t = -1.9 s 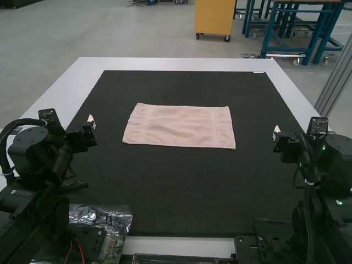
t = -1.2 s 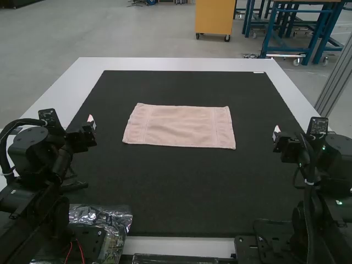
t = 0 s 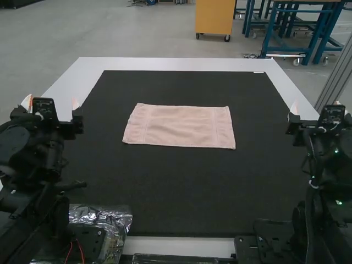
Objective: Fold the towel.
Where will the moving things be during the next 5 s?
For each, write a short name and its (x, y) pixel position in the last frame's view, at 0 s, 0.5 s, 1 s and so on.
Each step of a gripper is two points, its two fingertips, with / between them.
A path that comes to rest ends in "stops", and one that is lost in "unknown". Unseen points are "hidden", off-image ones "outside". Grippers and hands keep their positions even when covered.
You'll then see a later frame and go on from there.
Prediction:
robot's left gripper: (33, 101)/(73, 101) (7, 70)/(52, 73) (74, 42)/(107, 46) (99, 89)/(121, 86) (113, 103)/(134, 103) (118, 106)/(138, 108) (122, 110)/(141, 112) (123, 113)/(141, 115) (138, 114)/(138, 114) (135, 113)/(135, 113) (132, 111)/(132, 111)
robot's right gripper: (295, 105)/(333, 103) (310, 63)/outside (285, 46)/(316, 46) (254, 91)/(278, 91) (229, 109)/(250, 108) (224, 111)/(243, 109) (220, 114)/(238, 112) (220, 115)/(237, 112) (226, 114)/(226, 114) (226, 112)/(226, 112) (227, 100)/(227, 100)

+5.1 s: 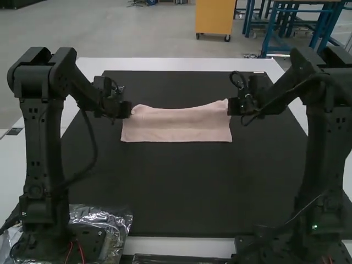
pink towel: (177, 124) (177, 123) (175, 127) (173, 130) (172, 133) (171, 133) (177, 132) (185, 130) (193, 129) (187, 127) (178, 128)
robot's left gripper: (131, 112)/(131, 112) (128, 111)/(128, 111) (122, 104)/(122, 104) (119, 120)/(119, 120) (103, 118)/(125, 118) (95, 99)/(118, 100) (87, 94)/(112, 96) (86, 96)/(112, 99) (91, 92)/(116, 95) (93, 90)/(118, 93) (90, 88)/(116, 91)
robot's right gripper: (228, 104)/(228, 104) (231, 104)/(231, 104) (230, 110)/(230, 110) (229, 125)/(229, 125) (227, 126)/(245, 126) (217, 125)/(234, 123) (214, 131)/(230, 129) (222, 131)/(222, 131) (249, 117)/(249, 117) (206, 113)/(206, 113) (177, 119)/(177, 119)

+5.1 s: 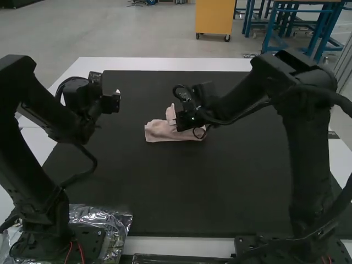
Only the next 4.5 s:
robot's left gripper: (90, 88)/(116, 91) (89, 92)/(115, 94) (87, 91)/(113, 93) (77, 85)/(105, 88) (67, 62)/(98, 65) (58, 24)/(95, 28) outside/(58, 3) outside/(21, 23) (33, 76)/(74, 77) (62, 118)/(94, 118)
robot's right gripper: (173, 119)/(173, 119) (156, 119)/(162, 117) (163, 94)/(163, 94) (167, 112)/(167, 112) (167, 123)/(167, 123) (181, 36)/(198, 35) outside outside (288, 81)/(323, 80) (276, 126)/(308, 127)

